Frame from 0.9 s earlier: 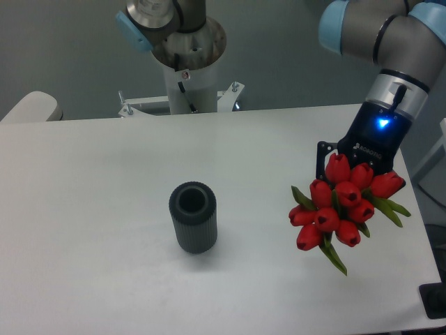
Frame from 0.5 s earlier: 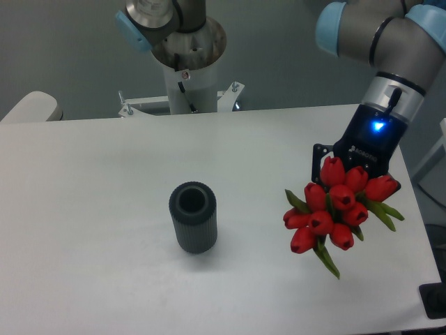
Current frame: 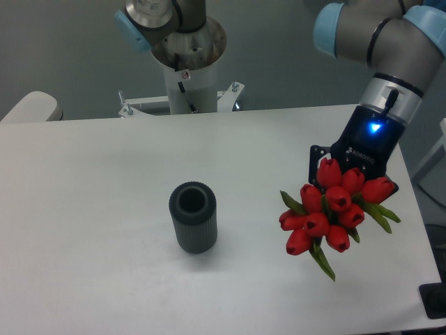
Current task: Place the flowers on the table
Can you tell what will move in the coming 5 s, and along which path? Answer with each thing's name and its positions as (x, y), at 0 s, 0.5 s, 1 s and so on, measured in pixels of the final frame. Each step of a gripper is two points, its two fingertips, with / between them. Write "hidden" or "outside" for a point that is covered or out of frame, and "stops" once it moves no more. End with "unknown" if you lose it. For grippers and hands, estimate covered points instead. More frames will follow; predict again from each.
red tulip bouquet: (338, 204) (330, 208) (321, 213) (315, 221) (312, 226) (308, 224) (308, 228) (311, 237) stops
gripper: (335, 228)/(313, 216) (344, 222)/(321, 212) (335, 220)/(315, 211) (326, 221)/(307, 214) (321, 226)/(304, 220) (319, 225)/(302, 219) (316, 224)/(297, 216) (349, 227)/(309, 215) (371, 236)/(325, 221) (395, 225)/(351, 200) (417, 215)/(379, 186)

